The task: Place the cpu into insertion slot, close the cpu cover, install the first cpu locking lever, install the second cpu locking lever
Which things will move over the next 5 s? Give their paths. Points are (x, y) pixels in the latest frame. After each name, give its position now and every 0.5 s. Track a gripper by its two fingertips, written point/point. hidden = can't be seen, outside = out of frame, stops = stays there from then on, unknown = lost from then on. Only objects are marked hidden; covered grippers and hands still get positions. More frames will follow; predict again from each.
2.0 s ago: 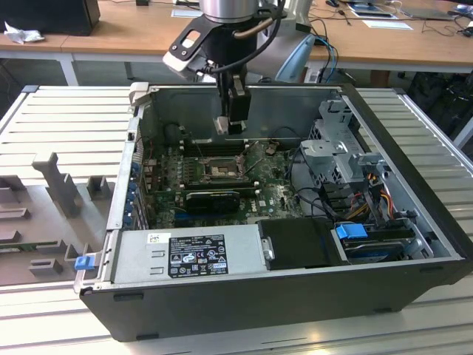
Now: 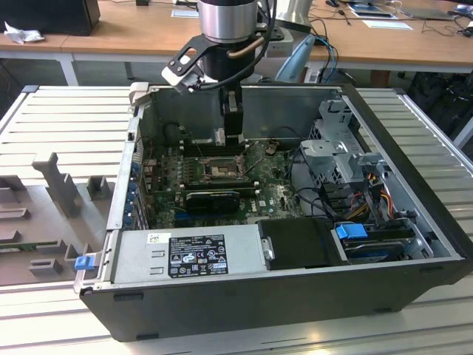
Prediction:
silver CPU chip: (230, 137) (229, 142) (227, 147) (226, 151) (225, 154) (225, 157) (224, 160) (224, 163) (223, 165) stops
gripper: (231, 146)/(230, 130) (231, 151)/(229, 136) (229, 157)/(227, 141) (228, 161)/(226, 145) (227, 163)/(225, 148) (227, 167)/(225, 152) (226, 171)/(224, 156) (225, 174)/(223, 159) stops

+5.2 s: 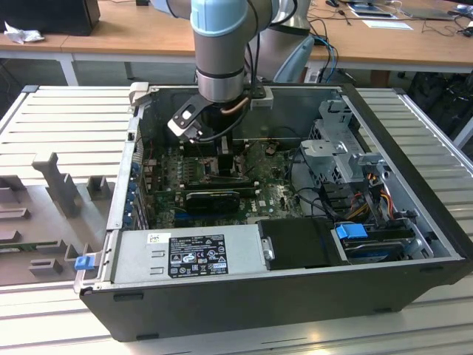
gripper: (224, 176)/(223, 161) (225, 176)/(223, 162) (225, 177)/(223, 162) (225, 177)/(223, 161) (225, 173)/(223, 159) (224, 165)/(224, 163) (224, 163)/(224, 163) (224, 162)/(224, 162) stops

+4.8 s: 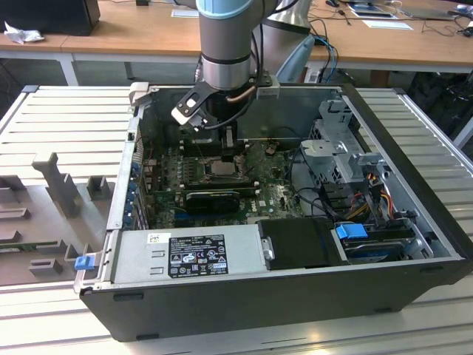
gripper: (228, 161)/(228, 161) (228, 160)/(228, 160) (228, 158)/(228, 158) (228, 154)/(228, 154) (228, 151)/(228, 150) (229, 147)/(229, 147) (235, 146)/(235, 146) (238, 143)/(238, 143) (242, 143)/(242, 143) (245, 143)/(245, 143) (246, 143)/(246, 143)

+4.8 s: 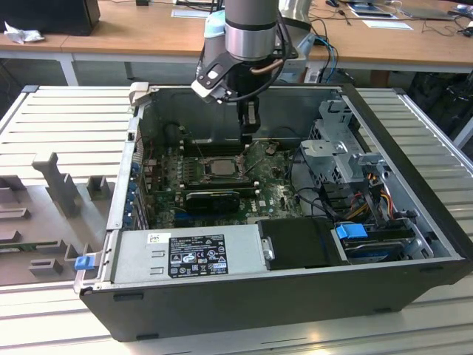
gripper: (246, 143)/(246, 143) (247, 143)/(247, 143) (249, 143)/(249, 143) (250, 143)/(250, 143) (252, 143)/(252, 143) (253, 143)/(253, 143) (255, 143)/(255, 143) (257, 143)/(256, 143) (258, 143)/(258, 143) stops

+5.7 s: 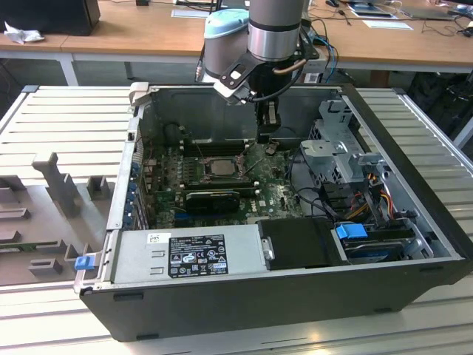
gripper: (262, 143)/(262, 143) (263, 143)/(263, 143) (265, 143)/(265, 143) (267, 143)/(266, 143) (268, 143)/(268, 143) (269, 143)/(269, 143) (271, 143)/(271, 143) (272, 144)/(271, 144) (271, 145)/(271, 145) (271, 150)/(271, 150) (267, 150)/(267, 150)

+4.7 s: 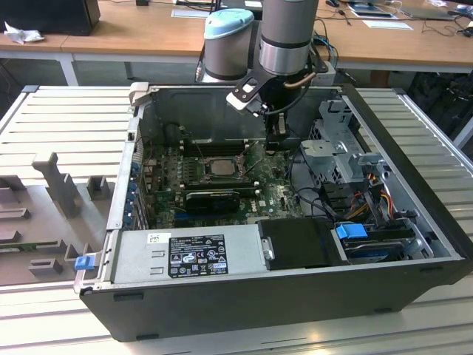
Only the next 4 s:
gripper: (270, 150)/(270, 150) (266, 150)/(266, 150) (265, 150)/(265, 150) (265, 150)/(265, 150) (265, 150)/(264, 150) (264, 150)/(264, 150) (262, 150)/(262, 150) (260, 151)/(260, 151) (256, 151)/(256, 151)

